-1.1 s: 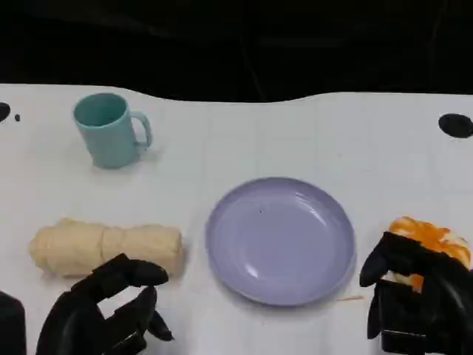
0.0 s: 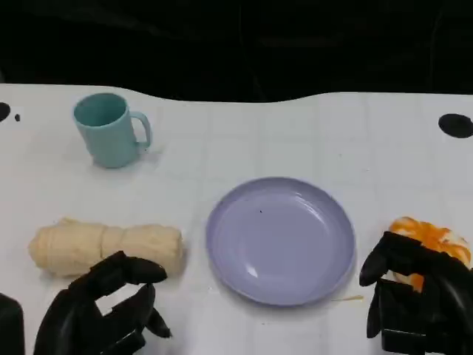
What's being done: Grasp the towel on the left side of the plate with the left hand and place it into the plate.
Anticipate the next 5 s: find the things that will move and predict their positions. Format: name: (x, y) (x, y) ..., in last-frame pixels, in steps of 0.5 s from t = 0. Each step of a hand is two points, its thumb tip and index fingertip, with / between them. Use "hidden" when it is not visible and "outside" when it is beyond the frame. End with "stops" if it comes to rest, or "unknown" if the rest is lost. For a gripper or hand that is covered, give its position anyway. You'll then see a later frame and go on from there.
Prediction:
rolled beige towel: (106, 249) (106, 249) (106, 249) (103, 247) (99, 245) (105, 240) (151, 223) (197, 207) (230, 201) (244, 213) (258, 225)
left black robot hand: (150, 285)/(165, 275) (152, 289)/(141, 234) (143, 306)/(136, 216) (136, 296)/(137, 216) (130, 279)/(139, 219) (134, 262)/(149, 217) (177, 246)/(193, 199) (220, 231)/(237, 180) (245, 225)/(267, 168) (243, 236)/(273, 166) (240, 246)/(280, 164)
right black robot hand: (370, 337)/(363, 283) (369, 338)/(361, 285) (366, 339)/(358, 286) (366, 340)/(357, 287) (367, 342)/(358, 288) (368, 343)/(359, 289) (370, 345)/(362, 290) (372, 347)/(365, 292) (373, 347)/(366, 292) (372, 345)/(366, 290) (371, 343)/(365, 288)

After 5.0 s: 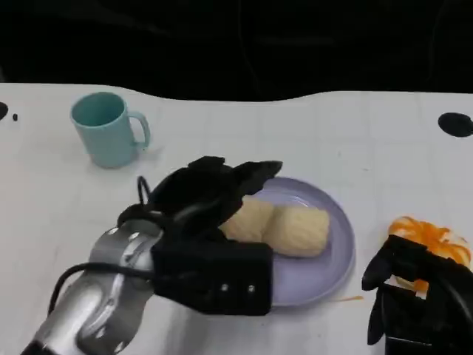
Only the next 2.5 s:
left black robot hand: (240, 246)/(280, 164) (226, 249)/(231, 163) (186, 275)/(195, 204) (170, 287)/(184, 248) (153, 295)/(173, 287) (149, 299)/(163, 291)

